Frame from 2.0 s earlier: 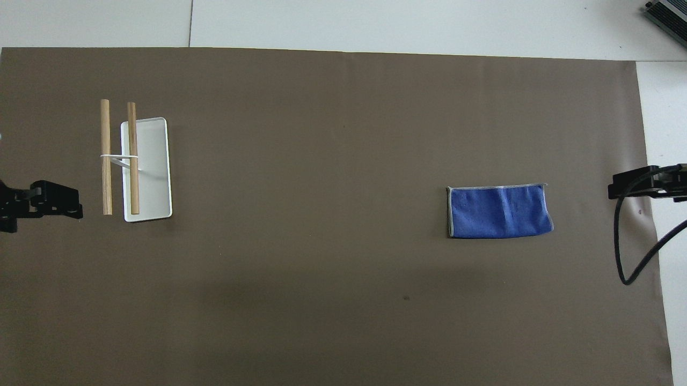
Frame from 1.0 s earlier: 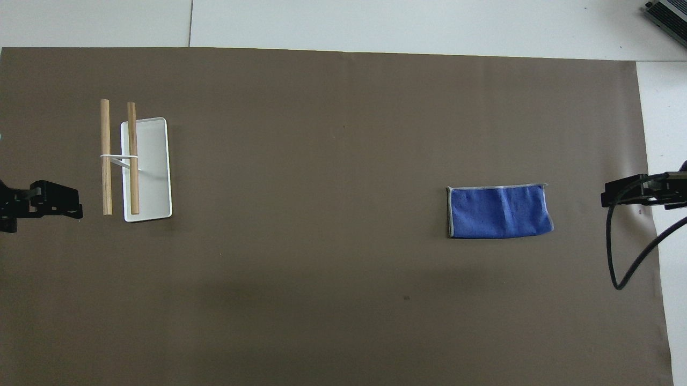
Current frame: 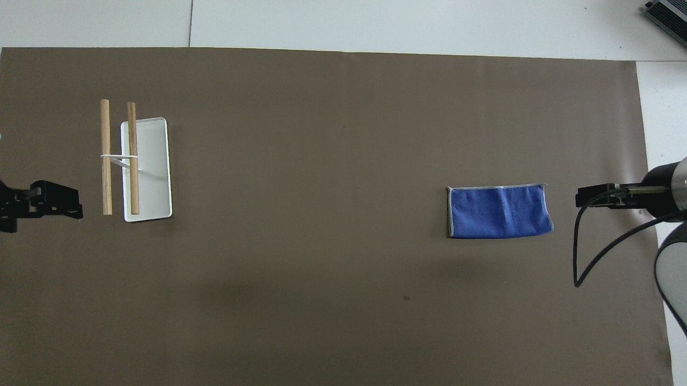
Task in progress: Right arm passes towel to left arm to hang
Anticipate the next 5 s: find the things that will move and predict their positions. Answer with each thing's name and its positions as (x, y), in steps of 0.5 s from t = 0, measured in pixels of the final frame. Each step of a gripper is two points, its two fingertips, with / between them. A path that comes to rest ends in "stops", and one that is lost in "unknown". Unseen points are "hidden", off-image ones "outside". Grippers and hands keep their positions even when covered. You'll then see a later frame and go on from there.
blue towel: (499, 211) (499, 211) (499, 211) (499, 211) (499, 211) (499, 211) (499, 207) (481, 172) (439, 156) (364, 146) (318, 150)
robot's left gripper: (76, 211)/(15, 225) (80, 212)/(19, 224) (81, 211)/(20, 222) (78, 203)/(17, 211) (86, 203)/(27, 210) (107, 190)/(54, 206) (135, 189)/(87, 212) (149, 144)/(123, 185) (160, 112)/(157, 164) (222, 112)/(228, 161) (261, 114)/(266, 159)
robot's right gripper: (636, 203)/(582, 201) (574, 196)/(531, 200) (534, 195)/(496, 200) (525, 207)/(489, 211) (517, 211)/(492, 214) (510, 212)/(497, 214) (505, 200)/(503, 200) (495, 172)/(494, 171) (445, 148)/(444, 146) (369, 134)/(369, 133) (333, 140)/(333, 138)

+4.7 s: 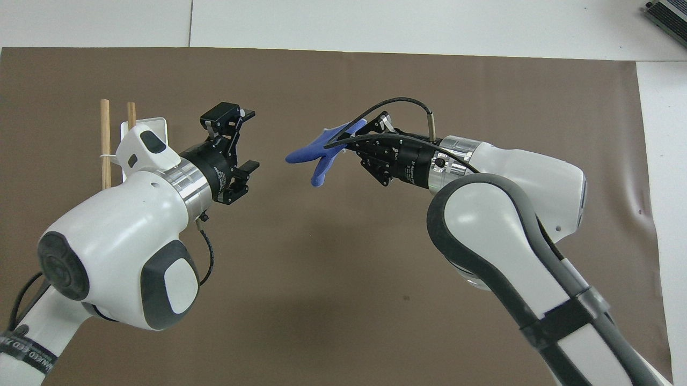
blue towel: (325, 149) (312, 151) (300, 153) (297, 151) (300, 157) (244, 148) (190, 127) (123, 141) (113, 144) (105, 149) (112, 159)
robot's left gripper: (248, 112)/(253, 159) (264, 116)/(268, 160) (268, 121)/(271, 150) (280, 139)/(280, 140) (273, 133)/(272, 134) (255, 115)/(255, 116) (161, 93)/(161, 94) (89, 101)/(89, 101) (69, 107)/(69, 108) (44, 133)/(44, 134) (65, 157)/(65, 158)
robot's right gripper: (342, 139)/(342, 138) (328, 140)/(328, 139) (322, 139)/(322, 138) (314, 142)/(314, 140) (318, 148)/(318, 132) (371, 152)/(350, 122) (440, 144)/(402, 138) (518, 152)/(471, 149) (597, 177)/(542, 168) (678, 198)/(615, 182) (662, 198)/(601, 183)

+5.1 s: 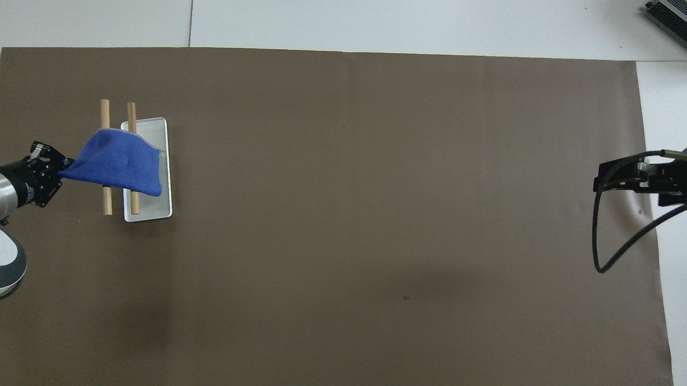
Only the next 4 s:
robot's left gripper: (69, 160)/(69, 161) (78, 169)/(78, 170) (70, 151)/(67, 180) (58, 120)/(52, 162) (70, 136)/(44, 177) (64, 178)/(11, 210) outside outside (7, 233)/outside
robot's right gripper: (660, 198)/(599, 185) (664, 204)/(602, 194) (671, 203)/(610, 193) (666, 200)/(606, 192) (667, 201)/(607, 194) (659, 203)/(600, 194) (670, 205)/(608, 196) (679, 214)/(617, 205) (678, 217)/(616, 207)

